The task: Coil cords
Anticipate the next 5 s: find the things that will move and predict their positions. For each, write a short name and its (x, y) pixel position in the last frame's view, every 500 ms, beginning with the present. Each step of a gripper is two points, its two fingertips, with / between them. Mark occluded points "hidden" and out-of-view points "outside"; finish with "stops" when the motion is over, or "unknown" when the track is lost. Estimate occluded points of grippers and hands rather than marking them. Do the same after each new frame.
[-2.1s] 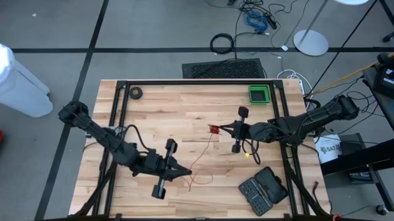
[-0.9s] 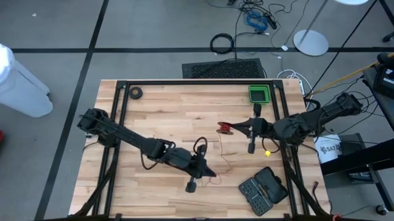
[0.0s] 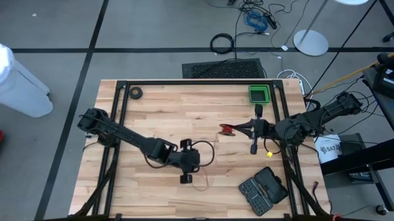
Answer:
robot's left gripper: (198, 160)/(198, 166) (194, 146)/(195, 153) (196, 145)/(197, 151) (215, 147)/(216, 154) (218, 149)/(219, 155) (218, 146)/(219, 153) (218, 145)/(220, 152) (218, 145)/(220, 151) (218, 145)/(219, 150) (222, 148)/(223, 152) (223, 149)/(224, 150)

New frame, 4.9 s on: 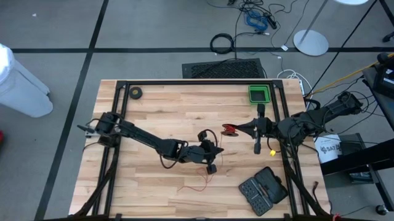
red wire spool: (230, 130) (230, 130) (230, 130) (230, 130) (230, 130) (230, 130) (227, 130) (224, 130) (222, 130) stops
robot's left gripper: (223, 149)/(223, 150) (223, 149)/(224, 153) (222, 151)/(223, 157) (219, 148)/(220, 154) (219, 151)/(219, 151) (217, 147)/(217, 148) (207, 141)/(207, 141) (207, 144)/(207, 144) (213, 152)/(213, 153) (222, 160)/(222, 160) (224, 158)/(224, 159)
robot's right gripper: (236, 127)/(236, 127) (236, 127)/(236, 127) (236, 127)/(236, 127) (236, 127)/(236, 127) (236, 127)/(236, 127) (236, 127)/(236, 127) (235, 129)/(235, 129) (231, 127)/(231, 127) (227, 128)/(227, 128) (224, 127)/(224, 127) (224, 127)/(224, 127)

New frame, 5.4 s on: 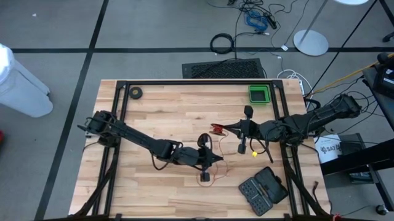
thin red wire: (214, 168) (207, 167) (207, 166) (206, 166) (206, 166) (206, 166) (206, 166) (206, 166) (206, 166) (206, 164) (204, 160)
robot's left gripper: (223, 158)/(223, 158) (205, 149)/(205, 149) (197, 147)/(197, 150) (186, 143)/(187, 147) (203, 143)/(204, 147) (204, 141)/(206, 150) (204, 140)/(206, 148) (204, 142)/(205, 146) (205, 142)/(205, 145) (201, 138)/(201, 138) (191, 133)/(191, 133)

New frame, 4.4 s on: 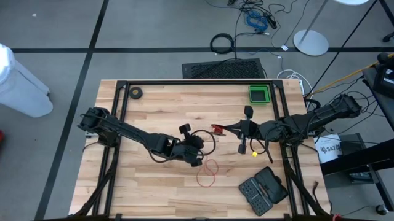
red wire spool: (218, 130) (218, 130) (218, 130) (218, 130) (218, 130) (217, 128) (225, 130) (231, 132) stops
thin red wire: (206, 165) (204, 161) (205, 164) (209, 166) (217, 169) (218, 169) (211, 167) stops
robot's left gripper: (203, 140)/(203, 140) (192, 133)/(192, 133) (194, 141)/(194, 142) (205, 156)/(205, 156) (219, 162)/(219, 162) (218, 162)/(218, 162) (201, 155)/(201, 156) (199, 155)/(199, 159) (196, 149)/(197, 154) (209, 145)/(210, 150) (215, 146)/(217, 156)
robot's right gripper: (224, 127)/(224, 127) (224, 127)/(224, 127) (224, 127)/(224, 127) (224, 127)/(224, 127) (224, 127)/(224, 127) (224, 125)/(224, 125) (232, 128)/(232, 128) (238, 129)/(238, 129) stops

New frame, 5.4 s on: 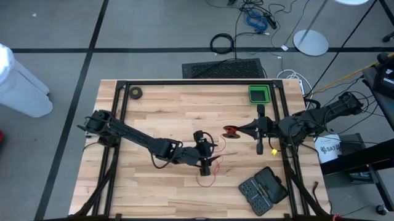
red wire spool: (231, 132) (231, 132) (231, 132) (230, 132) (223, 132) (216, 132) (212, 132) (217, 132) (222, 132) (226, 132) (227, 132)
robot's left gripper: (218, 145)/(220, 155) (218, 145)/(220, 154) (218, 149)/(218, 149) (204, 142)/(204, 142) (207, 157)/(207, 157) (215, 164)/(215, 164) (222, 175)/(222, 175) (222, 170)/(222, 170) (210, 158)/(209, 161) (198, 159)/(198, 163) (190, 155)/(190, 159)
robot's right gripper: (237, 129)/(237, 129) (237, 129)/(237, 129) (237, 129)/(237, 129) (236, 130)/(236, 130) (227, 129)/(227, 129) (219, 129)/(219, 129) (218, 128)/(218, 128) (219, 129)/(219, 129) (228, 129)/(228, 129) (233, 129)/(233, 129) (233, 129)/(233, 129)

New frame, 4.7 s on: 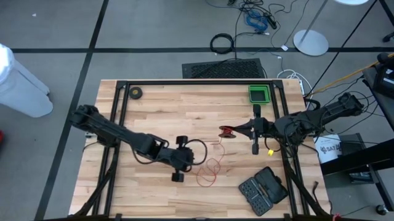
robot's left gripper: (194, 158)/(194, 163) (191, 150)/(191, 155) (207, 146)/(208, 151) (211, 148)/(212, 153) (211, 143)/(213, 154) (212, 140)/(215, 151) (213, 143)/(214, 149) (213, 144)/(213, 146) (202, 139)/(202, 139) (201, 144)/(201, 144) (207, 159)/(207, 159)

